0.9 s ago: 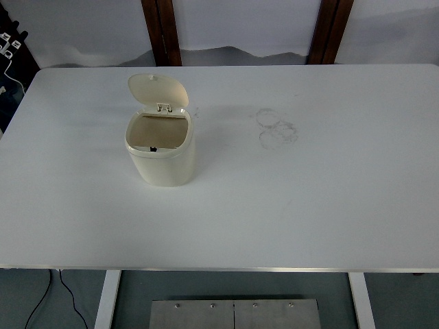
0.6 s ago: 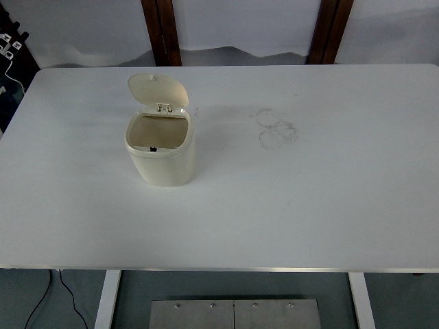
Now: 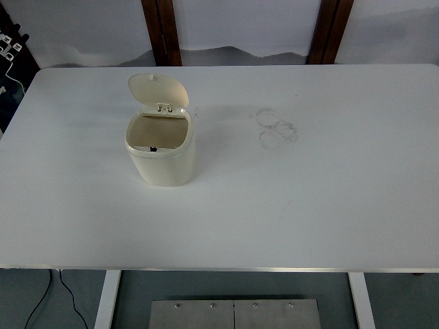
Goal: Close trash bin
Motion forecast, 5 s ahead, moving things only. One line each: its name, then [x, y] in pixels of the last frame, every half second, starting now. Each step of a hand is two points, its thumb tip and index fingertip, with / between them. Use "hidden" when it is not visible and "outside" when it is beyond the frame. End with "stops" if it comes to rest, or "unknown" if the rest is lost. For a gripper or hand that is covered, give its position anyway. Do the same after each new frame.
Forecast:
cream trash bin lid: [158, 91] [158, 91] [158, 91] [158, 91] [158, 91] [157, 93] [157, 98] [156, 105] [157, 113] [158, 123] [158, 127]
black and white robot hand: [19, 26]/[28, 36] [23, 31]/[32, 41] [66, 17]/[75, 38] [139, 33]/[135, 46] [160, 66]/[155, 58] [168, 90]/[166, 72] [167, 104]/[170, 82] [163, 118]/[168, 94] [157, 132]/[162, 108] [155, 144]/[159, 121] [156, 150]/[160, 128]

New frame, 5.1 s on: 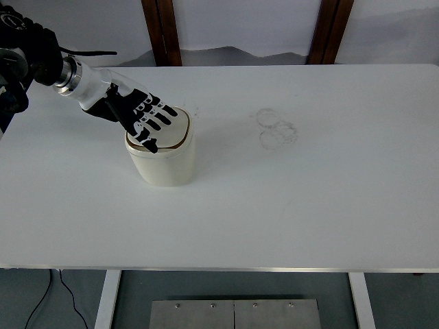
black and white robot hand: [156, 151]/[160, 130] [156, 154]/[159, 132] [154, 155]/[158, 133] [155, 132]/[159, 109] [163, 71]/[167, 49] outside outside outside outside [31, 2]/[41, 7] [25, 10]/[34, 22]

